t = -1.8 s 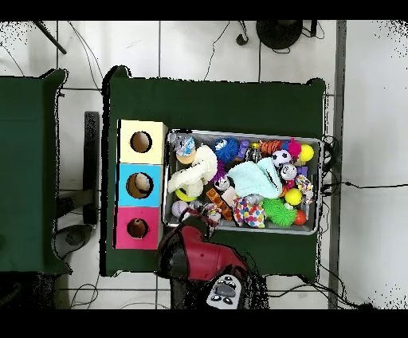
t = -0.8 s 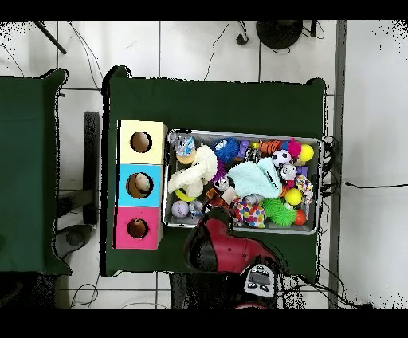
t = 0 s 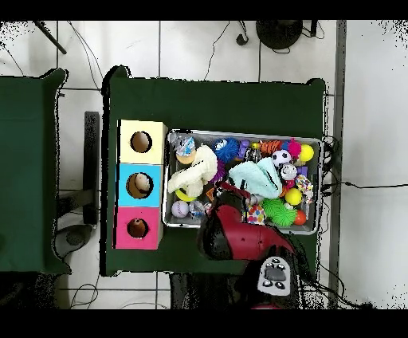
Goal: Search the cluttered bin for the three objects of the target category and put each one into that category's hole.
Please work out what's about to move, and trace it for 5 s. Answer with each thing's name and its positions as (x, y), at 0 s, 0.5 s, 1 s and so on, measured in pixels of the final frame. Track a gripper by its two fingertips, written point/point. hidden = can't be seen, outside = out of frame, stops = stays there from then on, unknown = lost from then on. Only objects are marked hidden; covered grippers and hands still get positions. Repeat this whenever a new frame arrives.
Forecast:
crushed silver can: (288, 172) (288, 172) (288, 172) (288, 172) (288, 172) (288, 171) (290, 171) (293, 171) (295, 171) (296, 166) (297, 169)
gripper: (235, 173)/(247, 178) (252, 167)/(264, 171) (261, 165)/(273, 169) (260, 161)/(272, 164) (260, 162)/(272, 164) (260, 162)/(273, 164) (263, 161)/(275, 163) (268, 161)/(280, 163) (264, 150)/(275, 153) (257, 138)/(268, 140) (244, 135)/(255, 137)

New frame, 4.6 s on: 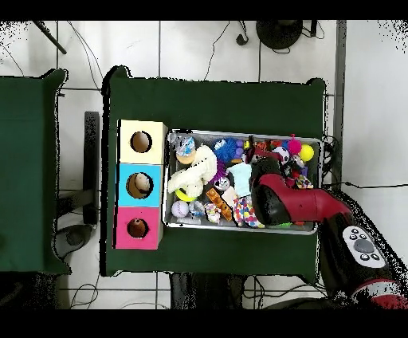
small soccer ball: (280, 156) (279, 156) (279, 156) (283, 157) (286, 158) (290, 165) stops
gripper: (256, 137)/(267, 139) (242, 135)/(254, 137) (240, 139)/(252, 141) (259, 148)/(270, 151) (266, 149)/(278, 152) (266, 152)/(278, 155) (264, 158)/(275, 161) (263, 155)/(274, 158) (263, 152)/(274, 155) stops

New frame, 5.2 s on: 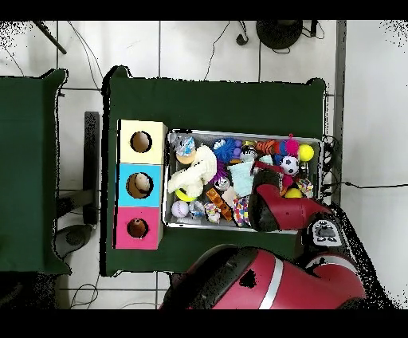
crushed black can: (249, 153) (249, 154) (249, 154) (249, 150) (251, 146) (252, 146) (252, 146) (249, 146) (243, 145) (238, 145) (236, 145)
gripper: (263, 152)/(274, 154) (267, 152)/(267, 152) (266, 152)/(266, 152) (259, 150)/(270, 152) (259, 150)/(270, 152) (264, 150)/(264, 150) (263, 150)/(263, 150) (264, 149)/(264, 149) (260, 145)/(260, 145) (260, 133)/(260, 133) (258, 132)/(272, 134)

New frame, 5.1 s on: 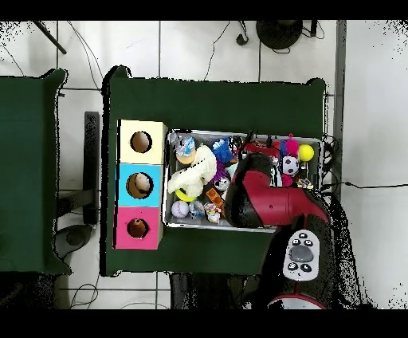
gripper: (259, 132)/(272, 135) (265, 134)/(278, 137) (269, 141)/(282, 144) (268, 145)/(280, 148) (263, 147)/(275, 150) (258, 144)/(270, 146) (258, 144)/(270, 146) (257, 144)/(269, 146) (257, 145)/(269, 147) (261, 149)/(273, 151) (262, 149)/(273, 151)

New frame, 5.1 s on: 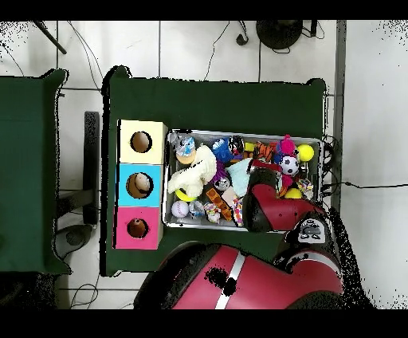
gripper: (262, 149)/(273, 151) (260, 148)/(272, 150) (262, 145)/(273, 146) (262, 144)/(273, 145) (265, 143)/(265, 143) (265, 143)/(265, 143) (265, 144)/(265, 144) (262, 146)/(262, 146) (253, 152)/(253, 152) (239, 165)/(239, 165) (235, 172)/(243, 174)

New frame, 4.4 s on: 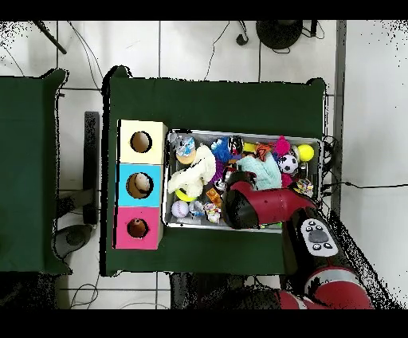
gripper: (238, 166)/(238, 166) (234, 172)/(244, 174) (235, 173)/(247, 175) (242, 173)/(254, 176) (251, 176)/(262, 180) (241, 169)/(253, 173) (229, 164)/(241, 168) (239, 165)/(250, 170) (246, 167)/(258, 172) (247, 162)/(258, 167) (252, 152)/(263, 157)

